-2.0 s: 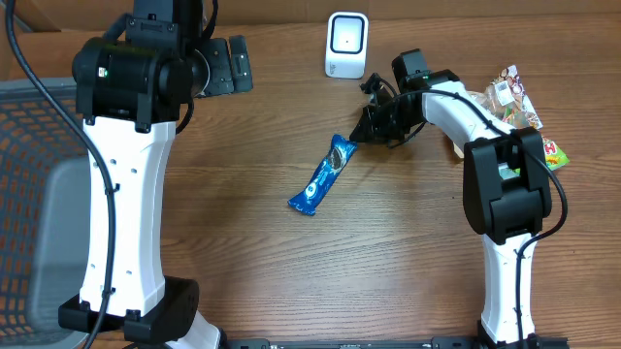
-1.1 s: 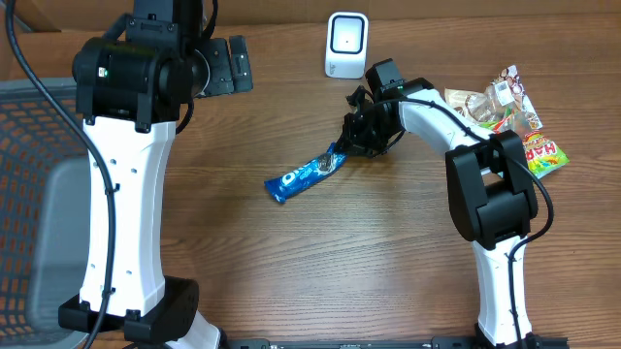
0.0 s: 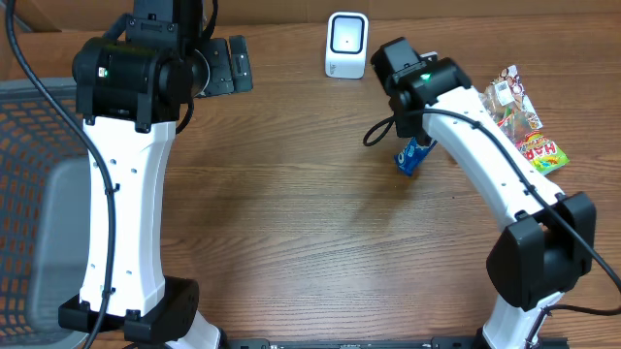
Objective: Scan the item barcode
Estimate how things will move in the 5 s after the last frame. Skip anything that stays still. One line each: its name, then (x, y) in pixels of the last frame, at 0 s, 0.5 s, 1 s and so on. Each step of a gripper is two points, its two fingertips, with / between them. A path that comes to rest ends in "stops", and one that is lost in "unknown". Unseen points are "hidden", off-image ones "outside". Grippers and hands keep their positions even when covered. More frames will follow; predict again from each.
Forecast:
blue Oreo packet: (419, 147) (380, 160) (331, 181) (296, 204) (292, 207) (295, 204) (299, 200) (342, 192) (385, 185) (383, 194) (377, 209)
robot's right gripper: (436, 123)/(436, 123) (377, 140)/(386, 137) (346, 171)/(353, 167) (305, 193)/(306, 192) (317, 193)/(345, 191) (310, 220)/(330, 222) (331, 217)/(332, 217) (437, 176)/(439, 176) (457, 190)/(457, 190) (416, 211)/(422, 206) (341, 260)/(356, 240)

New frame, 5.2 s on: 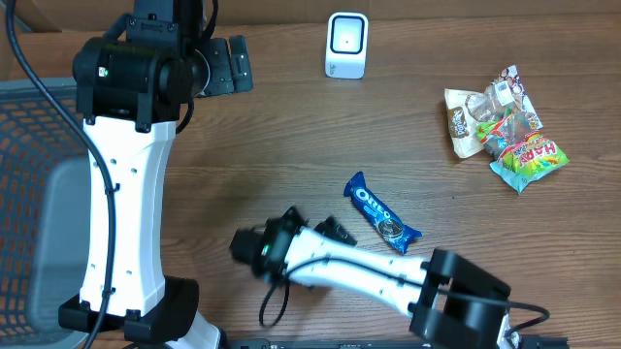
blue Oreo packet: (381, 213) (381, 213) (382, 216) (391, 211) (380, 247) (347, 241) (314, 234) (290, 227) (307, 220) (357, 196) (404, 155)
robot's right gripper: (327, 269)/(352, 239) (354, 208)/(366, 196) (356, 218)/(366, 204) (374, 199)/(374, 199) (354, 230)/(354, 230) (313, 197)/(313, 197) (308, 183)/(336, 177) (309, 197)/(336, 205) (300, 213)/(301, 213) (375, 175)/(377, 175) (406, 138)/(407, 138)

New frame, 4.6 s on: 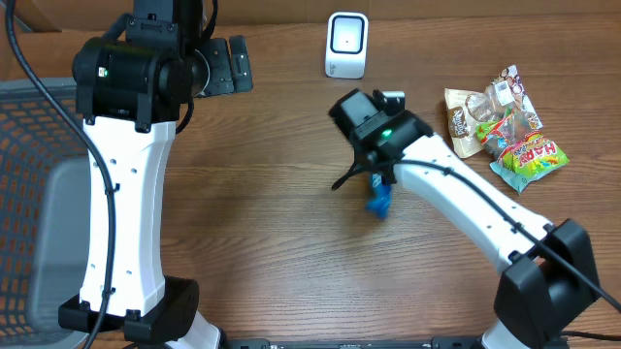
blue Oreo packet: (380, 184) (409, 147) (374, 174) (361, 199) (369, 205) (376, 208) (376, 208) (371, 216) (365, 225) (364, 225) (360, 202)
robot's right gripper: (390, 156)/(392, 156) (408, 140)/(409, 140) (363, 169)/(365, 169) (340, 205)/(351, 195) (332, 254)/(350, 230) (320, 191)/(345, 180) (389, 200)/(389, 200) (388, 212)/(388, 212) (362, 220)/(376, 216) (351, 225)/(361, 220) (350, 200)/(360, 193)

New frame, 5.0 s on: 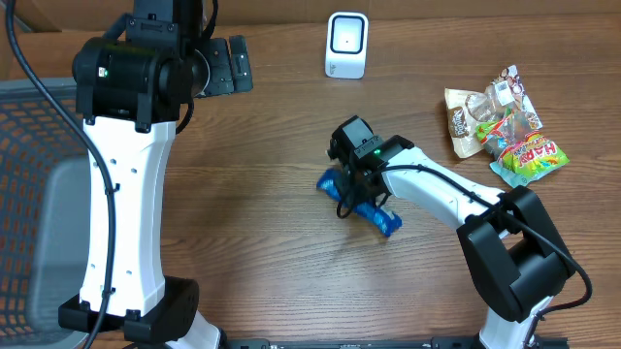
blue Oreo packet: (360, 202) (363, 192) (365, 186) (364, 186) (363, 187) (360, 175) (366, 123) (365, 126) (355, 138) (358, 150) (357, 153)
robot's right gripper: (350, 200)/(360, 193) (360, 144)/(377, 139) (380, 167)/(409, 167) (367, 181)/(387, 178) (369, 184)/(369, 184) (362, 168)/(362, 168) (377, 108)/(377, 108) (388, 114)/(389, 115) (374, 134)/(374, 134) (368, 149)/(371, 152) (348, 161)/(392, 156)

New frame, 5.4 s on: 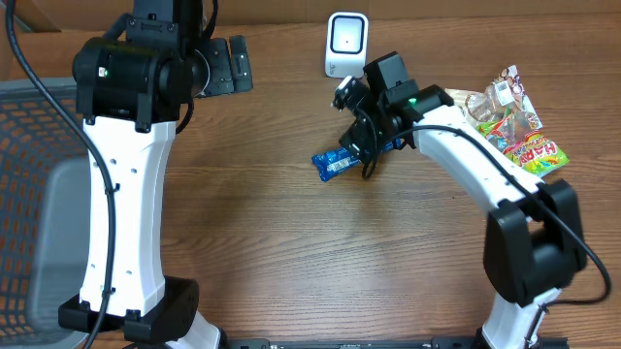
blue Oreo packet: (355, 155) (354, 155) (358, 166) (362, 178) (364, 182) (364, 188) (367, 160) (372, 108) (377, 56) (373, 42) (365, 36)
robot's right gripper: (350, 154)/(373, 117) (354, 169)/(364, 139) (351, 181)/(370, 169) (351, 185)/(377, 169) (355, 188)/(368, 172) (358, 194)/(359, 193) (368, 113)/(369, 112) (383, 14)/(384, 14) (379, 35)/(379, 34) (367, 42)/(368, 41) (362, 37)/(362, 36)

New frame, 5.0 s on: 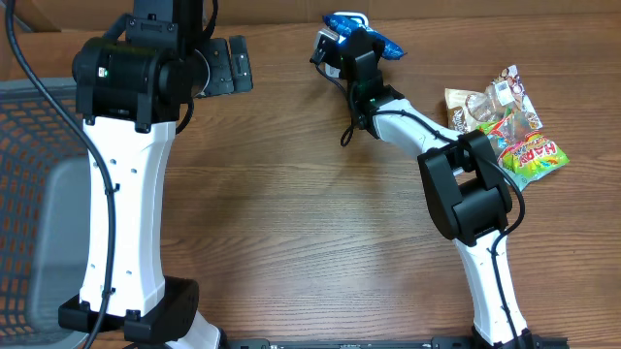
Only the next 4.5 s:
blue Oreo packet: (365, 36) (377, 32) (377, 33) (379, 45) (409, 67) (458, 92) (487, 104) stops
robot's right gripper: (362, 37)/(362, 36) (376, 32)/(376, 32) (376, 34)/(376, 33) (376, 38)/(376, 37) (377, 46)/(378, 45) (511, 82)/(512, 82) (487, 72)/(505, 92) (493, 78)/(518, 94) (487, 142)/(538, 156) (504, 98)/(566, 106)

